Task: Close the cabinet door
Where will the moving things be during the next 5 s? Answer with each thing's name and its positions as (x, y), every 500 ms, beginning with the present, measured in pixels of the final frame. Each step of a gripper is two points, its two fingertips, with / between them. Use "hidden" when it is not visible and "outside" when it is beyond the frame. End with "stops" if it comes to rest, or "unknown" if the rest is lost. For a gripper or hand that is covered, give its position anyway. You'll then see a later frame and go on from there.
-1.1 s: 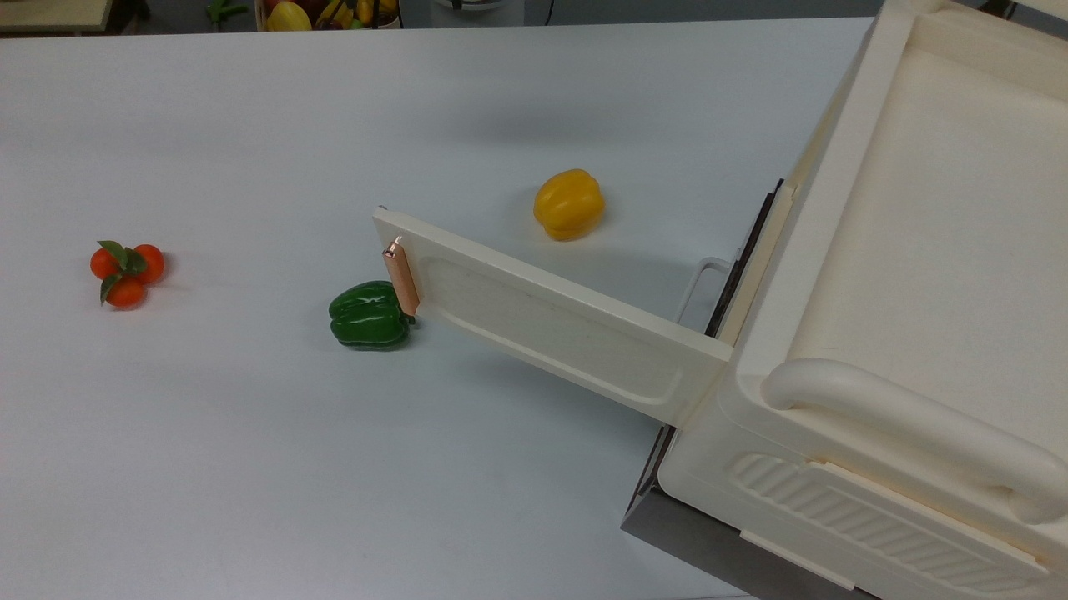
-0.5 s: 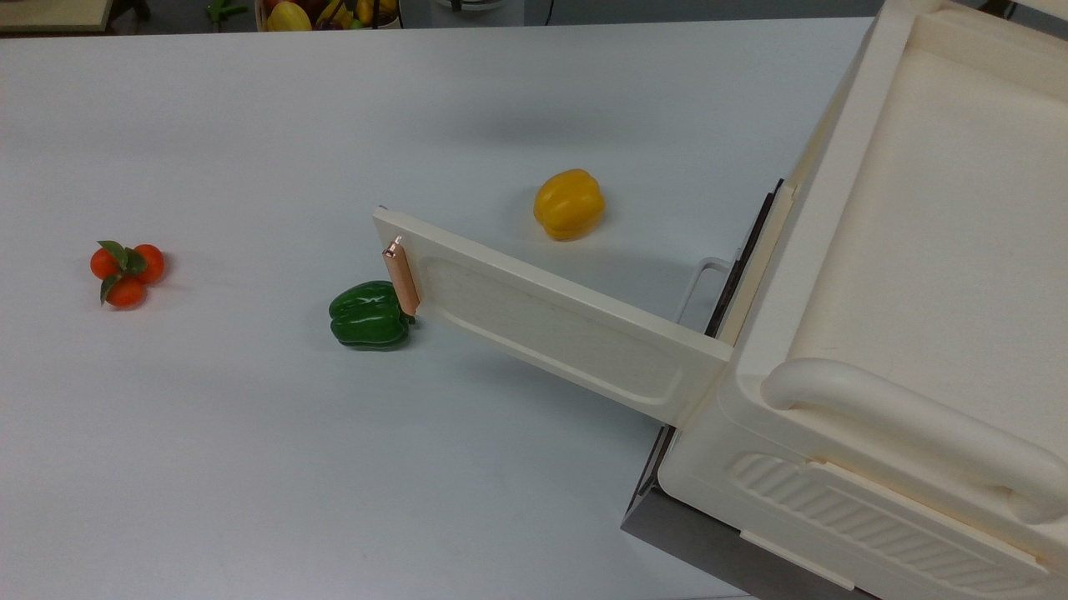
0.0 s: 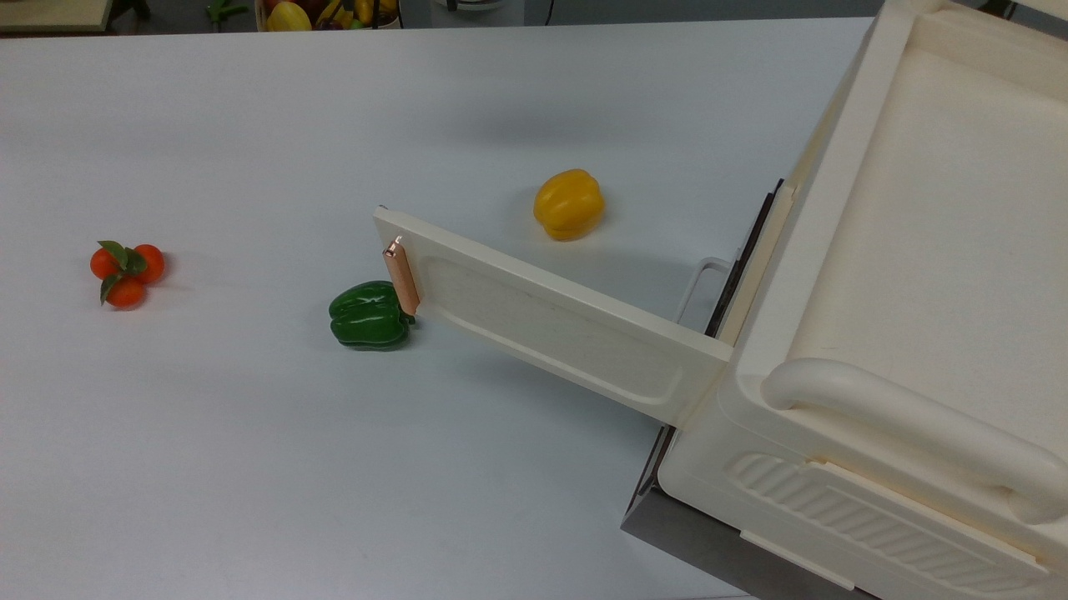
cream cabinet door with copper handle: (547, 322) (547, 322) (547, 322) (547, 322) (547, 322) (547, 322) (551, 318) (573, 298) (607, 274) (642, 253) (695, 244)
gripper: (352, 11)/(446, 10) (388, 26)/(409, 26) (390, 51)/(391, 51) (322, 111)/(323, 111) (267, 190)/(267, 189) (312, 264)/(312, 263) (356, 279)/(357, 278) (406, 275)/(407, 275) (484, 234)/(485, 234) (577, 213)/(577, 213) (665, 194)/(666, 194)

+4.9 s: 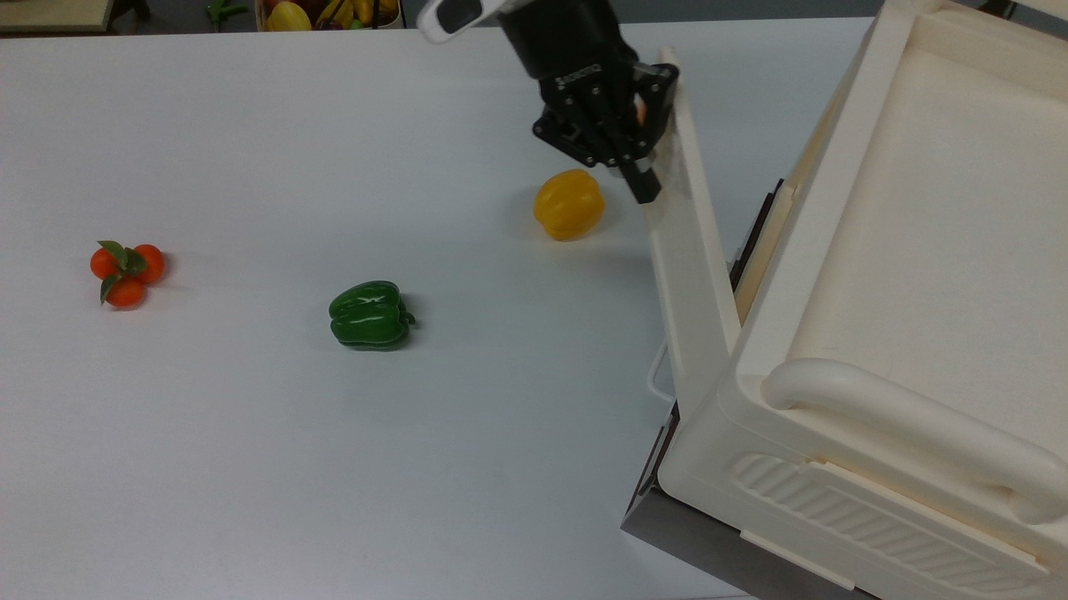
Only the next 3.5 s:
cream cabinet door with copper handle: (686, 243) (734, 247) (760, 254) (773, 258) stops
gripper: (652, 198)/(653, 197) (731, 175)/(731, 174) (772, 165)/(773, 165) (809, 156)/(810, 155) (781, 158)/(782, 158) (617, 138)/(633, 134) (481, 34)/(570, 27) (394, 16)/(485, 23)

